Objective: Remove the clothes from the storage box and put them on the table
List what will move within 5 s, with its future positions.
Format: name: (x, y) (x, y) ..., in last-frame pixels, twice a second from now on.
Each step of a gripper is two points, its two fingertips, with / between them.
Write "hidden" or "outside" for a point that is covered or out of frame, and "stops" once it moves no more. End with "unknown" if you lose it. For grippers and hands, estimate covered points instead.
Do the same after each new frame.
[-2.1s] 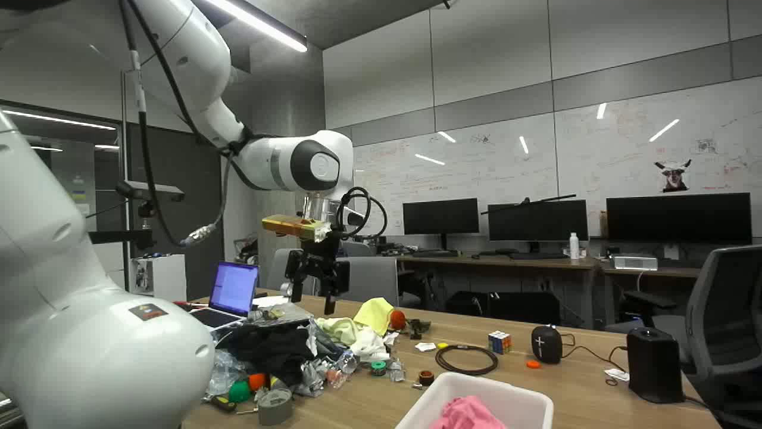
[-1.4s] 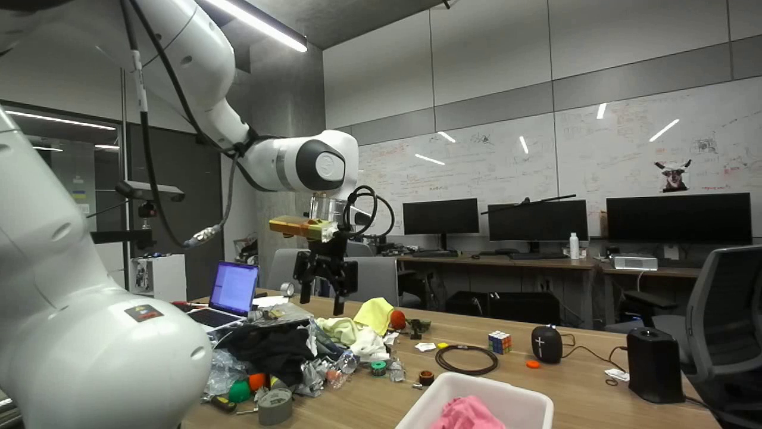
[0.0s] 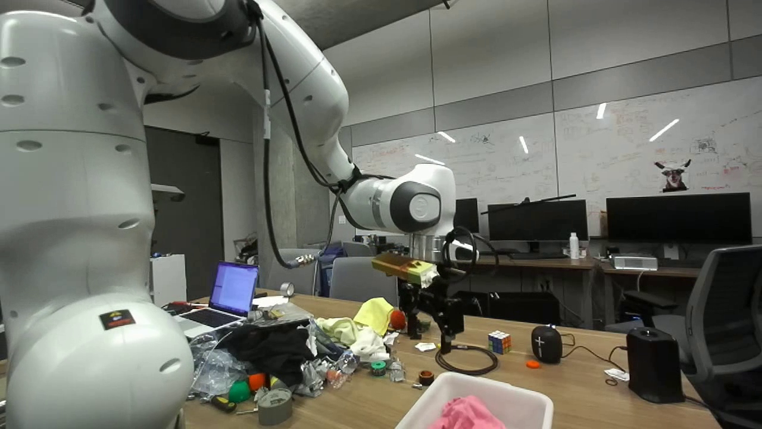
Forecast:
gripper: (446, 352)/(414, 336) (459, 393)/(427, 372) outside/(434, 414) outside outside outside outside outside outside (440, 406)/(435, 403) (432, 346)/(428, 345)

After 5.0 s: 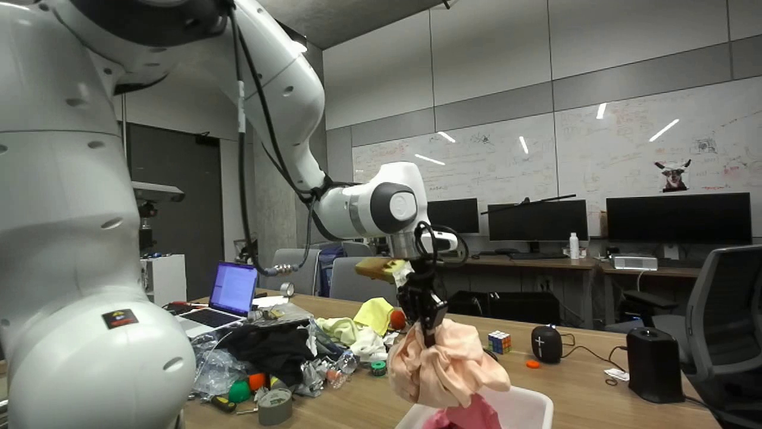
peach printed shirt: (443, 363) (415, 327) (359, 324) (326, 332) (316, 353) (320, 382) (323, 411) stops
gripper: (432, 346)/(428, 345) (406, 306)/(402, 305) (354, 304)/(350, 304) (321, 309)/(317, 310) (314, 318)/(303, 321) (332, 313)/(303, 319) (385, 303)/(354, 306) (433, 300)/(402, 299) (456, 331)/(424, 321) (466, 368)/(433, 355) (475, 393)/(441, 378)

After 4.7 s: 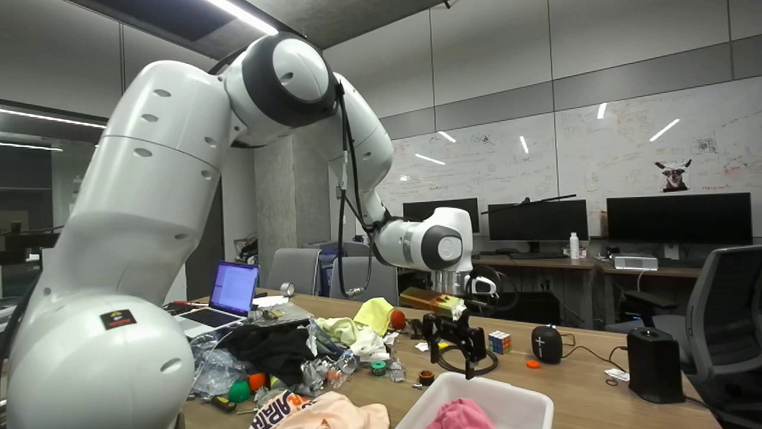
pink cloth: (461, 417) (461, 417) (461, 417) (461, 417) (460, 418) (460, 420) (460, 423) (468, 406) (459, 354) (424, 339) (381, 339)
gripper: (470, 377)/(437, 363) (476, 400)/(442, 385) (480, 420)/(446, 402) outside/(442, 420) outside/(440, 428) outside outside (458, 413)/(454, 411) (450, 342)/(446, 341) (426, 317)/(423, 317) (369, 315)/(365, 315)

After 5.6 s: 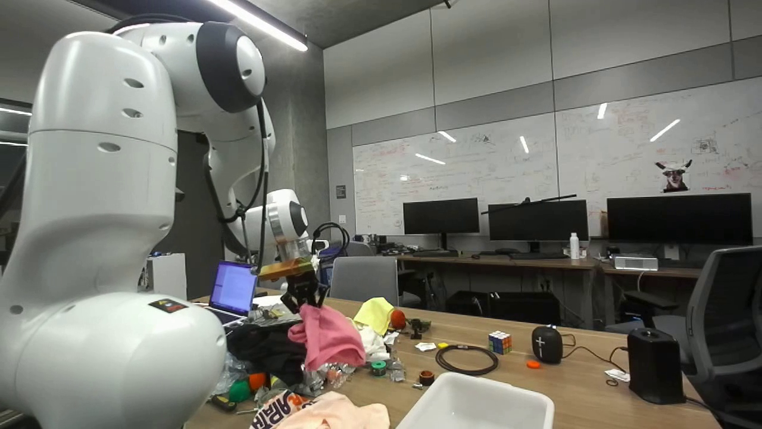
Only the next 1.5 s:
pink cloth: (329, 338) (323, 395) (321, 406) (321, 406)
gripper: (316, 323)/(312, 324) (325, 327)/(302, 333) (333, 338)/(299, 346) (338, 346)/(302, 349)

